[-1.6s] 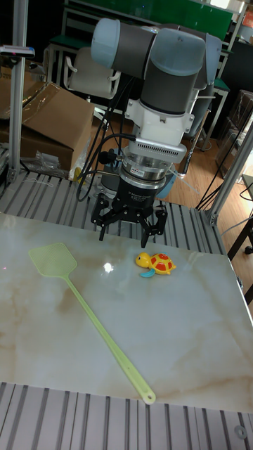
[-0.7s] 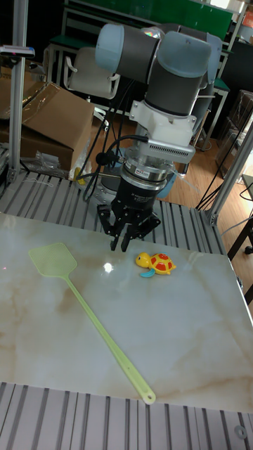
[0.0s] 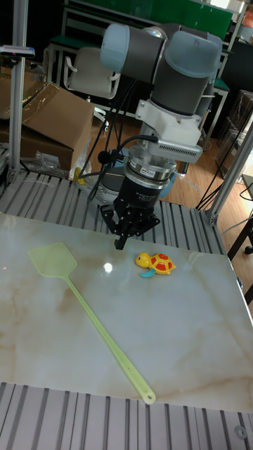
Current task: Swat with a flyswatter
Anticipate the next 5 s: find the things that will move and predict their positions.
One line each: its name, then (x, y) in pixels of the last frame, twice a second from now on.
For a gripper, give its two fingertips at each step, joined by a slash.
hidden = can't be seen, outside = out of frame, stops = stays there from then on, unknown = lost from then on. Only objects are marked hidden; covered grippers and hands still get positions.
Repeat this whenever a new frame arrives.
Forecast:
black two-finger gripper: (118, 249)/(121, 249) (121, 249)/(124, 250) (124, 255)/(127, 255) (121, 271)/(128, 270) (113, 281)/(130, 277) (103, 296)/(132, 290) (99, 307)/(131, 300) (97, 317)/(128, 309) (94, 310)/(124, 303) (96, 315)/(127, 308) (99, 322)/(130, 314)

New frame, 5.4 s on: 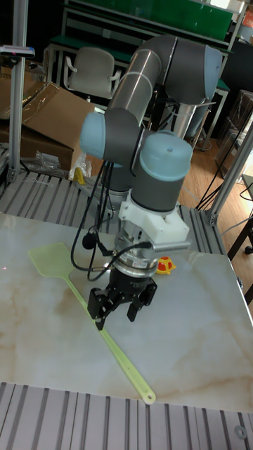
light green flyswatter: (89, 311) (89, 311) (89, 311) (89, 311) (89, 311) (89, 311) (89, 311) (91, 308) (93, 305) (96, 302) (97, 299)
black two-finger gripper: (100, 330)/(132, 321) (101, 341)/(131, 332) (101, 353)/(130, 344) (104, 356)/(134, 347) (110, 358)/(137, 349) (112, 360)/(137, 352) (113, 364)/(135, 356) (114, 359)/(132, 352) (114, 353)/(129, 347) (114, 346)/(126, 342) (115, 340)/(126, 336)

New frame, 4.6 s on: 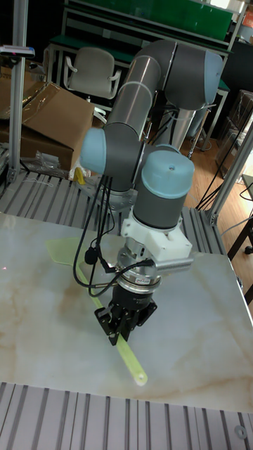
light green flyswatter: (96, 301) (98, 298) (99, 294) (100, 291) (100, 289) (99, 287) (100, 283) (102, 278) (104, 273) (107, 276) (112, 291)
black two-finger gripper: (114, 345)/(125, 341) (116, 339)/(127, 335) (117, 333)/(128, 330) (119, 328)/(129, 324) (118, 324)/(129, 321) (118, 321)/(129, 317) (119, 315)/(129, 312) (119, 307)/(130, 304) (120, 299)/(131, 296) (124, 303)/(135, 300) (133, 323)/(143, 319)

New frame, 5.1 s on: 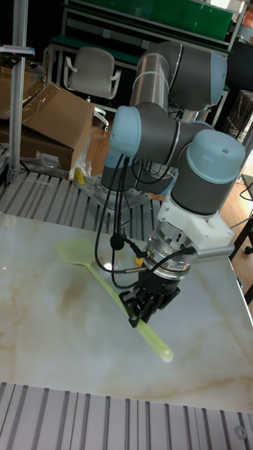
light green flyswatter: (113, 293) (108, 299) (103, 305) (100, 310) (101, 315) (101, 317) (101, 311) (101, 306) (101, 302) (101, 301) (100, 289)
black two-finger gripper: (134, 327)/(145, 323) (133, 336)/(143, 332) (131, 346)/(142, 341) (130, 354)/(141, 348) (131, 360)/(141, 354) (131, 363)/(142, 357) (131, 355)/(141, 350) (130, 348)/(141, 343) (130, 343)/(140, 338) (128, 344)/(139, 339) (125, 332)/(136, 327)

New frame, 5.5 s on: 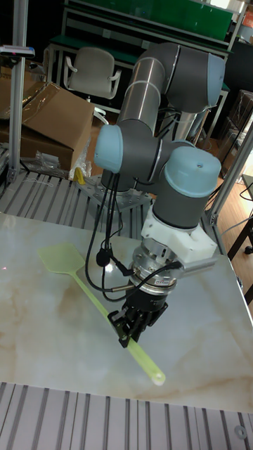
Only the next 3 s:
light green flyswatter: (97, 303) (96, 303) (95, 302) (93, 300) (89, 296) (88, 298) (87, 299)
black two-finger gripper: (125, 347)/(136, 342) (123, 347)/(134, 342) (122, 346)/(133, 341) (118, 343)/(130, 338) (115, 339)/(126, 334) (118, 338)/(125, 335) (120, 337)/(125, 335)

